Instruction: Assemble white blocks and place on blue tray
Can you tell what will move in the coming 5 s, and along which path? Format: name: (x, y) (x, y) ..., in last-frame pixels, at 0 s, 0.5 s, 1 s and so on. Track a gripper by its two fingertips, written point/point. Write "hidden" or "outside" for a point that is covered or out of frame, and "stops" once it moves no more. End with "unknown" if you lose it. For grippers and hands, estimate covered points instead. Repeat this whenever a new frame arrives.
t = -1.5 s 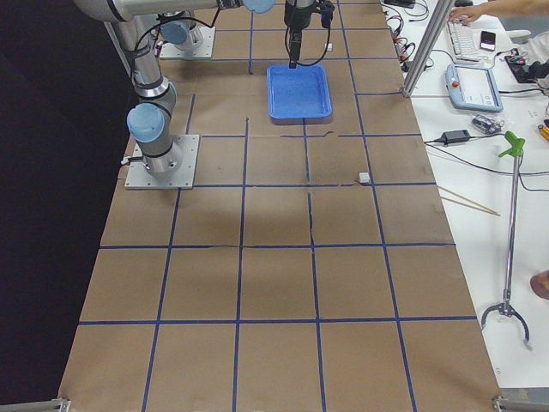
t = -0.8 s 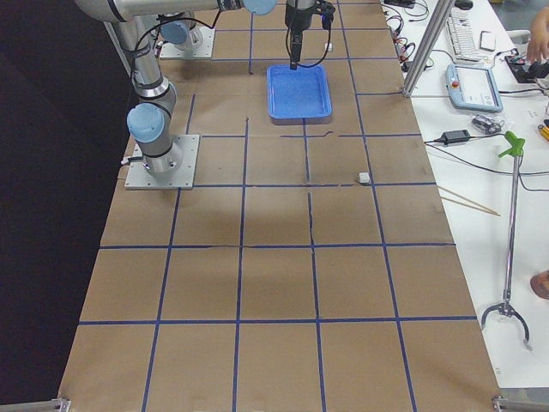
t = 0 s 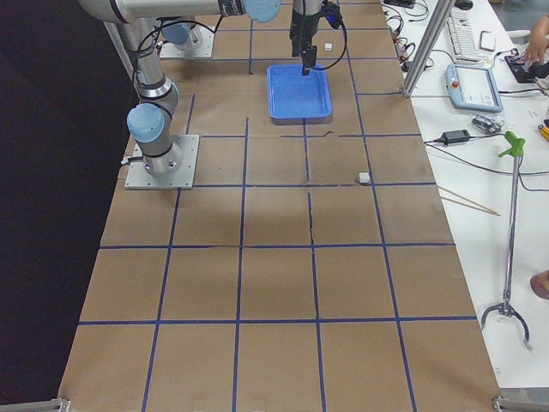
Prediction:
white block: (329, 47) hidden hidden (329, 47) (329, 47) (329, 47) (324, 52) (315, 62) (306, 70) (298, 79) (293, 85)
robot's left gripper: outside outside/(309, 5) (329, 21)/(331, 31) (329, 37)/(331, 47) (329, 41)/(330, 50) (329, 46)/(329, 50) (330, 46)/(330, 50) (321, 59)/(318, 63) (304, 74)/(298, 76) (298, 82)/(291, 82) (297, 85)/(289, 85)
robot's right gripper: (296, 58)/(305, 76) (305, 83)/(326, 97) (331, 114)/(359, 118) (358, 142)/(386, 142) (363, 160)/(389, 161) (348, 173)/(372, 172) (347, 176)/(370, 175) (350, 178)/(373, 177) (354, 178)/(369, 177) (359, 176)/(368, 176) (361, 161)/(370, 160)

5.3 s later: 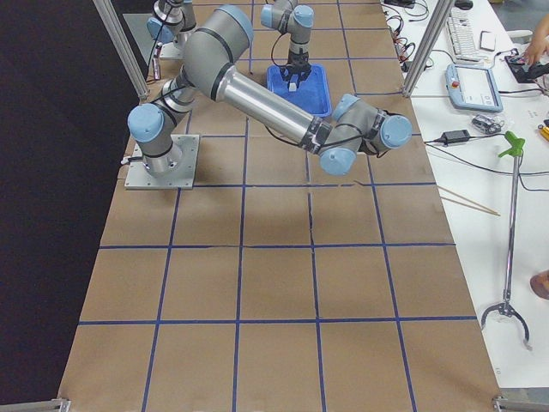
robot's left gripper: (297, 87)/(289, 87) (302, 87)/(284, 87) (305, 74)/(286, 75) (297, 33)/(276, 34) outside outside outside outside outside outside outside
robot's right gripper: (354, 148)/(364, 148) (326, 130)/(335, 130) (314, 120)/(323, 120) (312, 111)/(320, 111) (308, 99)/(316, 98) (302, 90)/(310, 89) (296, 91)/(303, 90) (294, 92)/(302, 92) stops

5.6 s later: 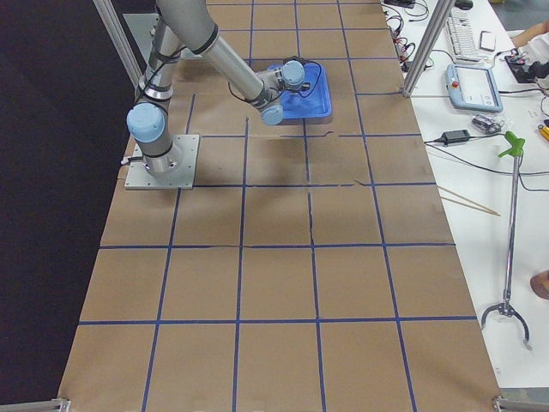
robot's right gripper: (290, 90)/(297, 90) (289, 90)/(297, 90) (289, 90)/(296, 90) (288, 90)/(297, 90) (288, 90)/(297, 90) (286, 87)/(304, 88) (290, 82)/(310, 84) (295, 76)/(316, 81) (304, 75)/(326, 84) (319, 70)/(332, 86) (311, 51)/(311, 68)

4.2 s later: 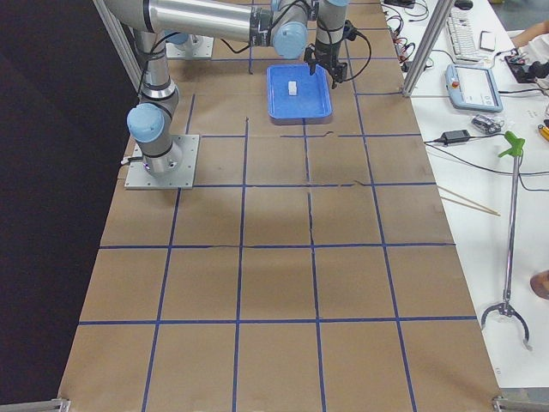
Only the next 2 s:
robot's right gripper: (313, 75)/(333, 87) (318, 61)/(322, 79) (306, 47)/(304, 64) (307, 52)/(304, 69) (307, 52)/(304, 70)

